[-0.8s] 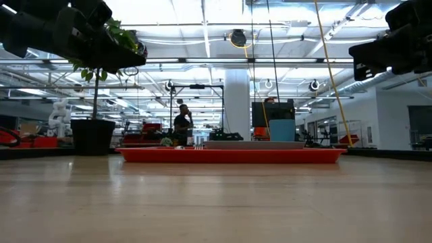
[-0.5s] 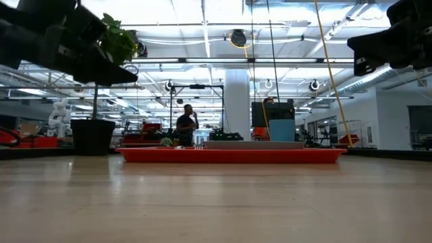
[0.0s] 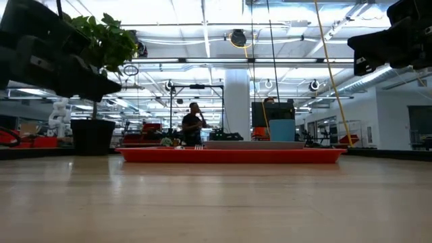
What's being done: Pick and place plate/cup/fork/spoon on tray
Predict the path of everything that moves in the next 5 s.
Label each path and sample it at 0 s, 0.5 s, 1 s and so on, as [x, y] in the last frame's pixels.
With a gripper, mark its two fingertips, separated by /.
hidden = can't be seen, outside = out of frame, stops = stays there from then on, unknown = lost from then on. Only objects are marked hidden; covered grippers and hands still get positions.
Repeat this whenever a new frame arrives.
robot's left gripper: [122, 90]/[121, 89] [101, 63]/[101, 63] [90, 44]/[89, 44] [97, 53]/[97, 53] [100, 56]/[100, 56] [103, 59]/[101, 58] [103, 59]/[101, 58] [104, 58]/[102, 58] stops

